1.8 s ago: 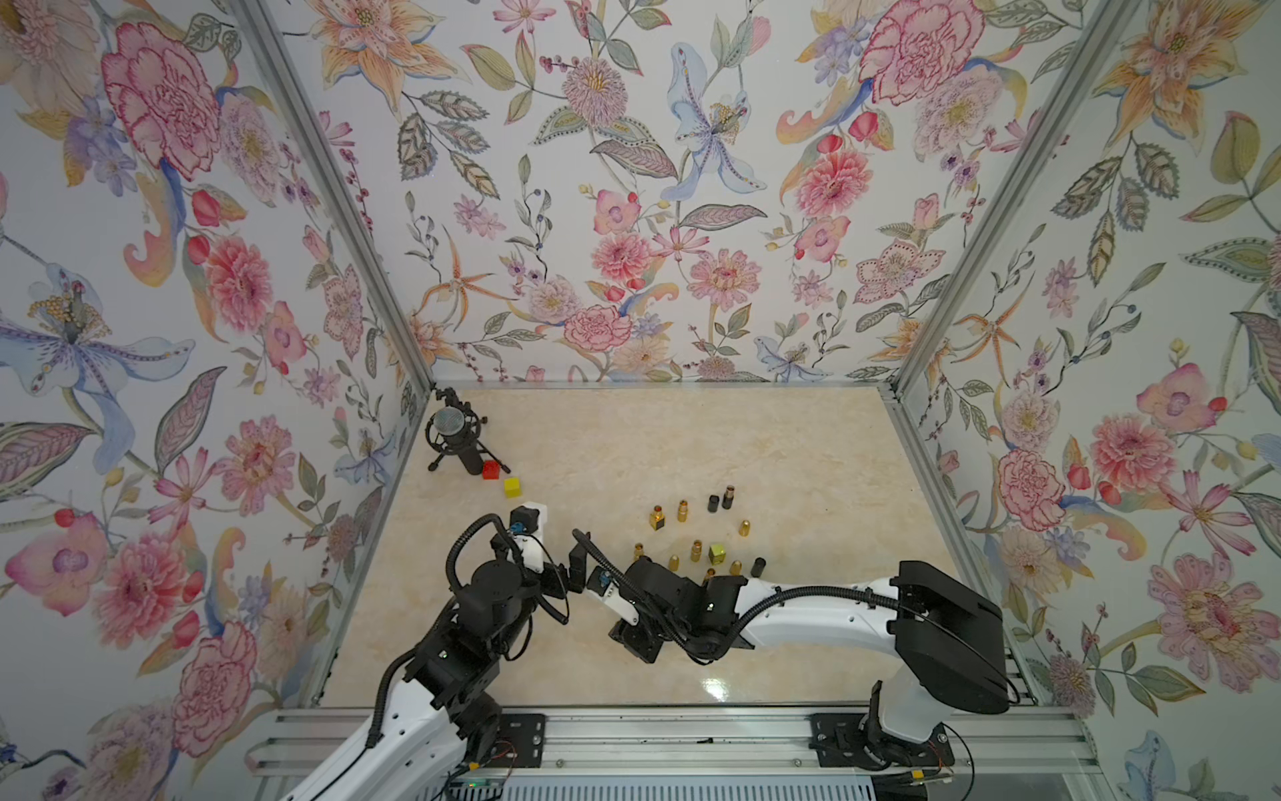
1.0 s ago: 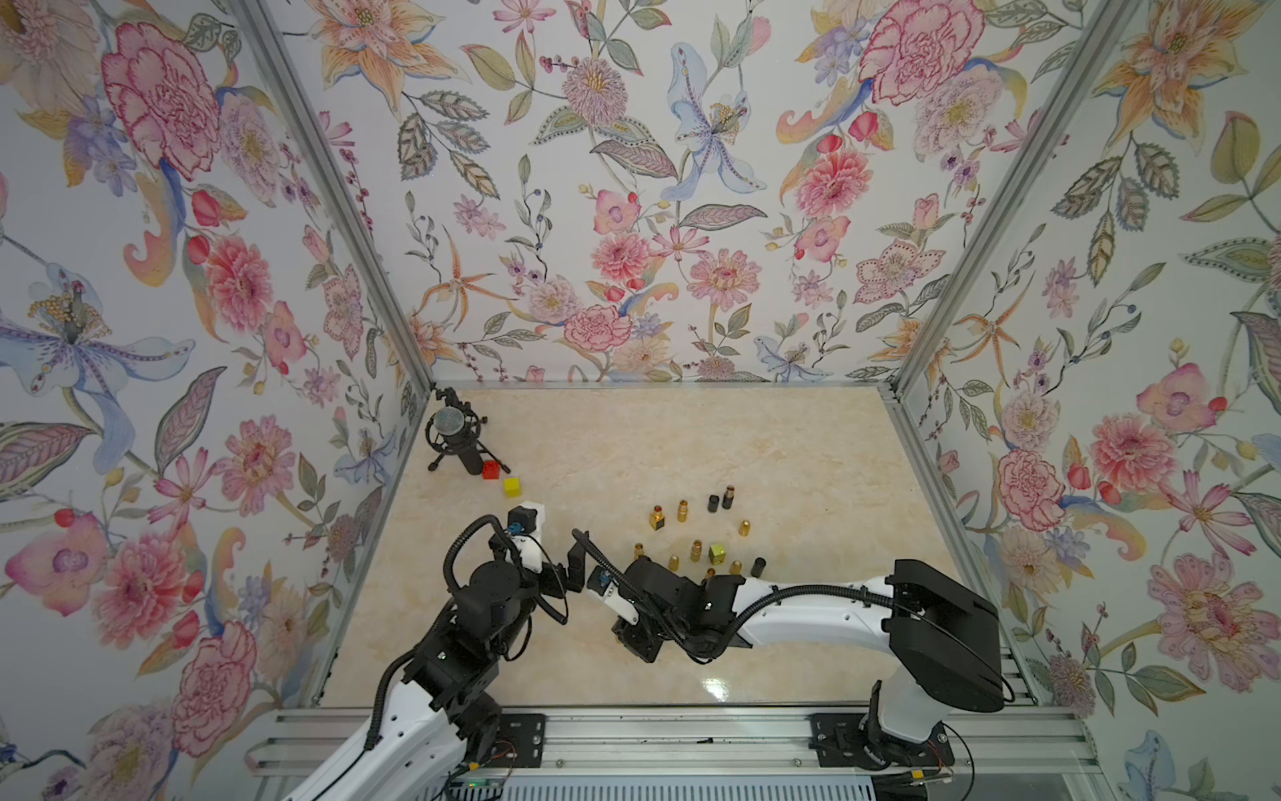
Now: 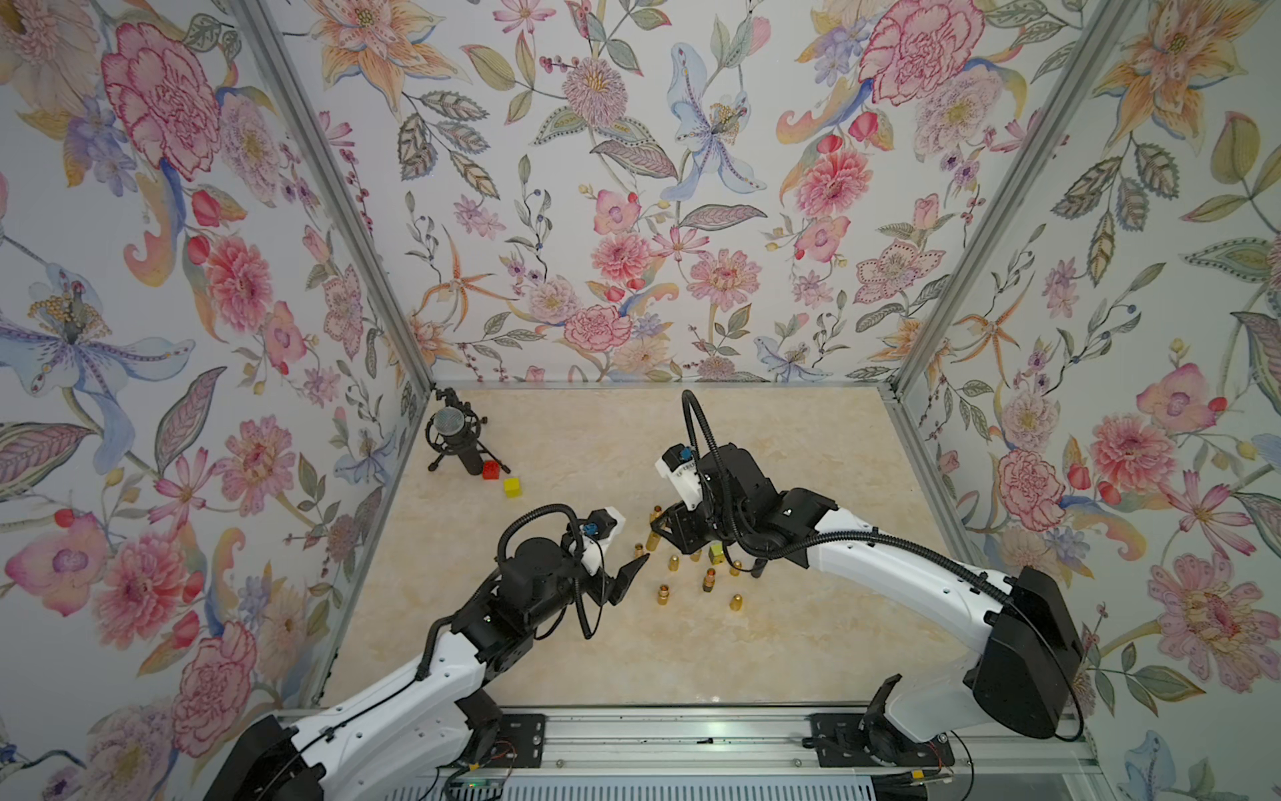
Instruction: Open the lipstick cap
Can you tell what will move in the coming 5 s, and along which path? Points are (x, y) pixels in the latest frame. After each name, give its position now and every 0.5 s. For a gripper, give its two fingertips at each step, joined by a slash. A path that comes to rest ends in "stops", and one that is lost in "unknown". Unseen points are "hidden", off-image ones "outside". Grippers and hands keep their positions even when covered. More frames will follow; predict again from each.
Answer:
gold lipstick body: (653, 541) (648, 542) (647, 543) (647, 543) (647, 543) (644, 543) (643, 540) (639, 539) (628, 539) (619, 539) (617, 539)
robot's left gripper: (615, 523)/(648, 556) (647, 535)/(664, 557) (652, 529)/(665, 545) (653, 535)/(660, 544) (652, 538)/(659, 547) (650, 536)/(658, 545) (647, 535)/(655, 544) (638, 546)/(646, 555) (626, 540)/(634, 549) (615, 542)/(624, 550) (614, 543)/(623, 551)
robot's right gripper: (652, 527)/(660, 522) (649, 530)/(658, 526) (651, 527)/(659, 523) (652, 525)/(660, 521) (651, 528)/(662, 522) (651, 527)/(658, 523) (652, 524)/(659, 521) (675, 502)/(682, 500) (686, 574)/(694, 569) (686, 609)/(694, 603) (681, 612)/(689, 606)

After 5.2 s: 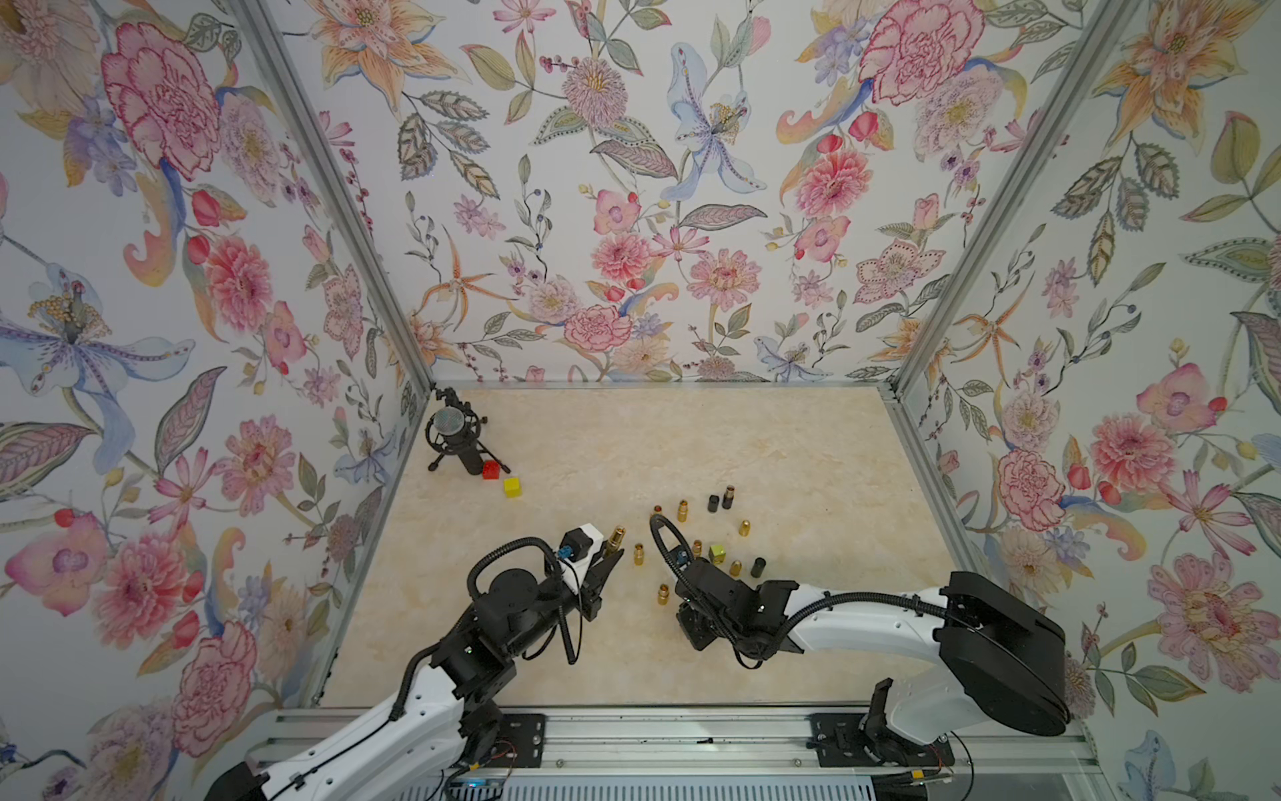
gold lipstick body: (617, 539) (617, 539) (621, 538) (632, 536) (638, 536) (638, 539) (639, 539) (643, 533) hidden hidden hidden
robot's left gripper: (613, 543)/(622, 551) (614, 543)/(623, 552) (616, 542)/(625, 551) (629, 541)/(637, 549) (637, 535)/(645, 544) (639, 538)/(647, 547) (638, 540)/(646, 549) (605, 517)/(647, 555) (535, 509)/(589, 522) (515, 516)/(570, 520) (513, 519)/(568, 522)
robot's right gripper: (682, 613)/(689, 607) (681, 617)/(693, 607) (681, 582)/(700, 570) (654, 523)/(672, 516) (631, 540)/(646, 534) (632, 532)/(641, 528) (634, 530)/(640, 528) (646, 519)/(653, 516) (620, 570)/(626, 564) (615, 607)/(620, 599) (612, 605)/(618, 596)

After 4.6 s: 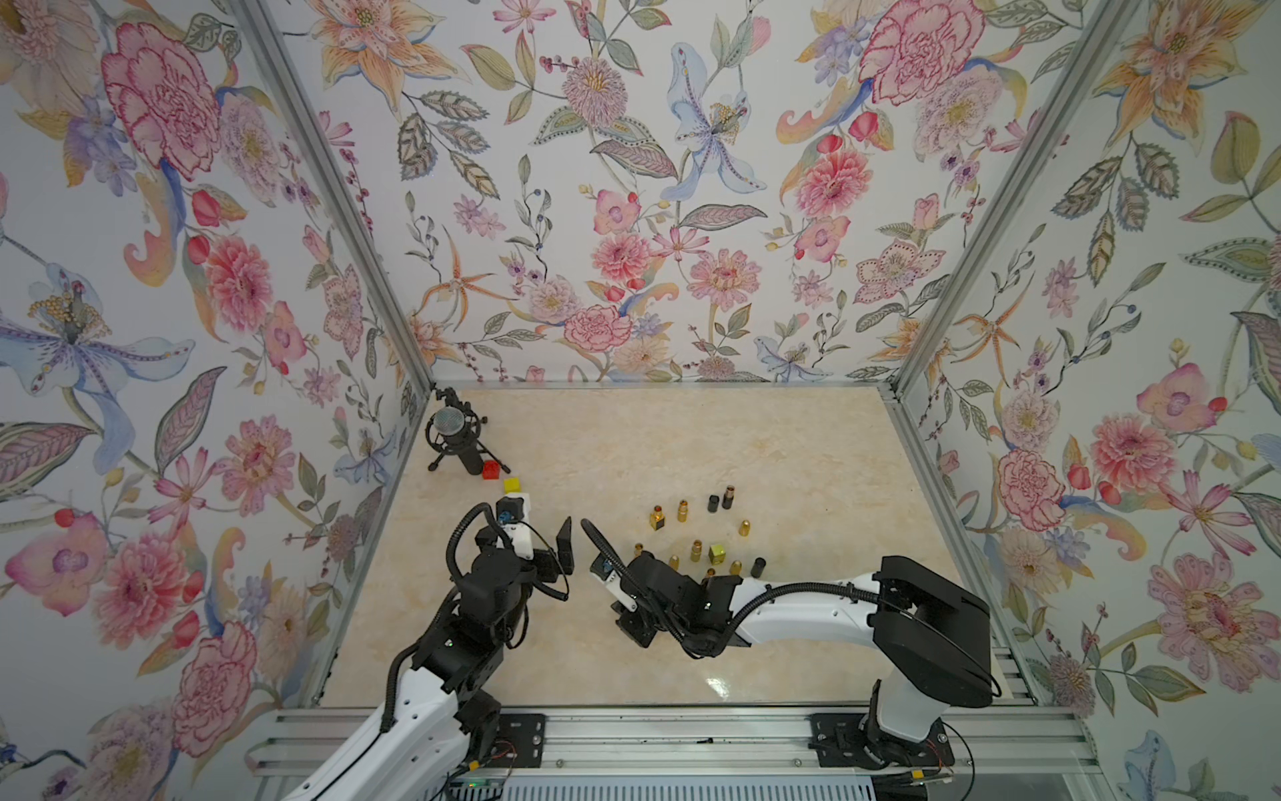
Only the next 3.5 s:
robot's left gripper: (513, 516)/(569, 520) (513, 520)/(568, 523) (511, 522)/(567, 524) (510, 521)/(566, 524) (460, 511)/(517, 497) (411, 529)/(466, 509) (434, 504)/(488, 492) (440, 498)/(495, 488)
robot's right gripper: (614, 607)/(619, 599) (612, 605)/(618, 596) (614, 603)/(621, 593) (609, 610)/(627, 584) (651, 484)/(699, 458) (867, 498)/(922, 517) (856, 505)/(908, 524) (830, 491)/(882, 499)

